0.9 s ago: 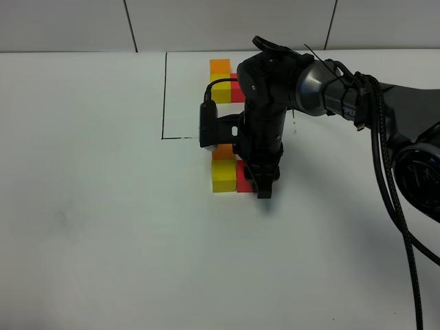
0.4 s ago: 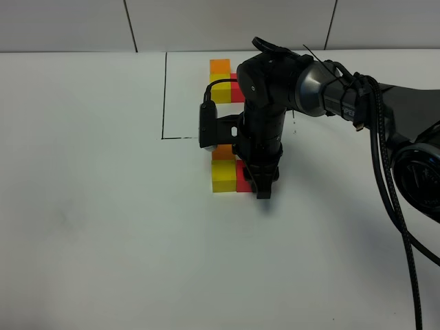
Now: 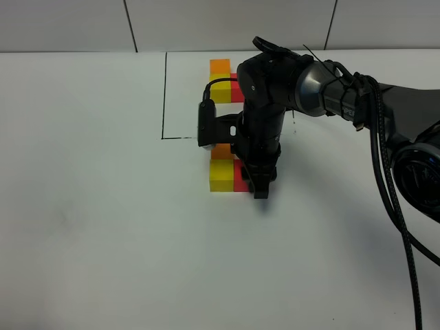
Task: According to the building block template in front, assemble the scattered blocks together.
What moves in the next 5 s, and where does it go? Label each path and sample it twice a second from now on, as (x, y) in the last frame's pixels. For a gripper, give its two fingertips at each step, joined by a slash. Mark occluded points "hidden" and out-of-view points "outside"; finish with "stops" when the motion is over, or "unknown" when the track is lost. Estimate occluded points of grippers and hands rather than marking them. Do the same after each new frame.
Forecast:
black robot gripper: (260, 196)/(256, 172) (259, 196)/(256, 172) (260, 196)/(257, 172) (260, 196)/(256, 172) (257, 197)/(254, 173) (254, 202)/(253, 169) (315, 165)/(328, 149) outside outside outside outside

